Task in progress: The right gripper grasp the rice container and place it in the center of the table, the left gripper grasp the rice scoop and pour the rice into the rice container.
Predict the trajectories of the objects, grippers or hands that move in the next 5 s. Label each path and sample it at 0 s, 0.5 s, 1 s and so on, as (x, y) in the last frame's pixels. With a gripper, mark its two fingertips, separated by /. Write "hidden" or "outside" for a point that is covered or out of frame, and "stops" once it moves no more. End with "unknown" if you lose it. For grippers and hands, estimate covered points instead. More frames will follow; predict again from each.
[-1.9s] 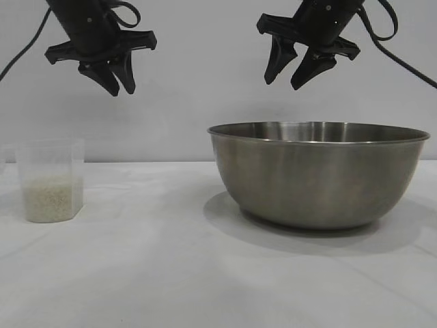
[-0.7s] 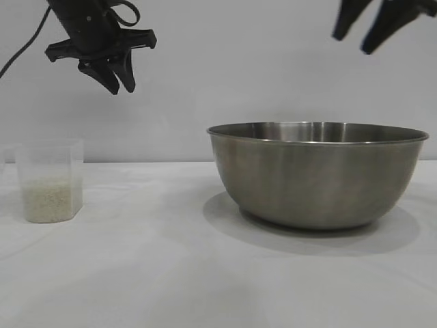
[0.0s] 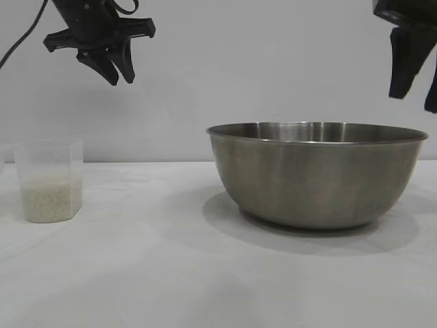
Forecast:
stainless steel bowl: (318, 174) (318, 174) (287, 179) (243, 183) stops
left gripper: (114, 84)/(130, 82) (114, 84)/(130, 82) (114, 84)/(130, 82) (114, 84)/(130, 82) (114, 84)/(130, 82) (114, 84)/(130, 82) (114, 78)/(130, 76) (112, 70)/(129, 68) (106, 51)/(123, 49) outside outside
right gripper: (396, 97)/(431, 111) (400, 141)/(422, 146) (364, 156)/(384, 146) (313, 157)/(350, 154) (321, 61)/(367, 77) outside outside outside outside outside outside

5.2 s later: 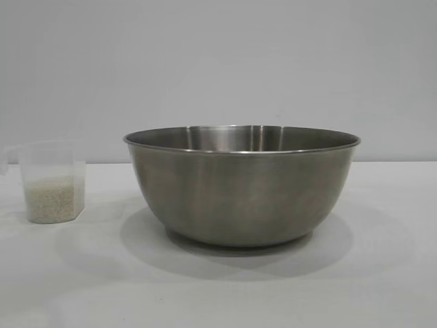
clear plastic measuring cup: (49, 180) (49, 180) (49, 180) (49, 180) (77, 143) (120, 85) (173, 42) (205, 98) (204, 93) (208, 62) (122, 56)
left gripper: outside outside outside (16, 163)/(11, 159) (60, 123)/(55, 120) (111, 59)/(106, 57) (180, 6)/(174, 5) (247, 62)/(241, 70) (248, 59)/(242, 67) (218, 25)/(213, 30) (123, 22)/(118, 20)

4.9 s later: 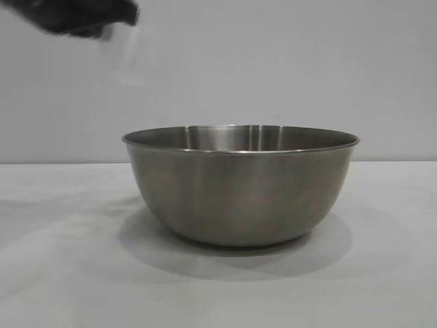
clear plastic measuring cup: (133, 48) (64, 98) (63, 145) (62, 180) stops
left gripper: (135, 14)/(130, 12) (63, 65)/(57, 64) (59, 118)/(54, 117) (44, 168)/(39, 164) outside outside outside outside outside outside outside

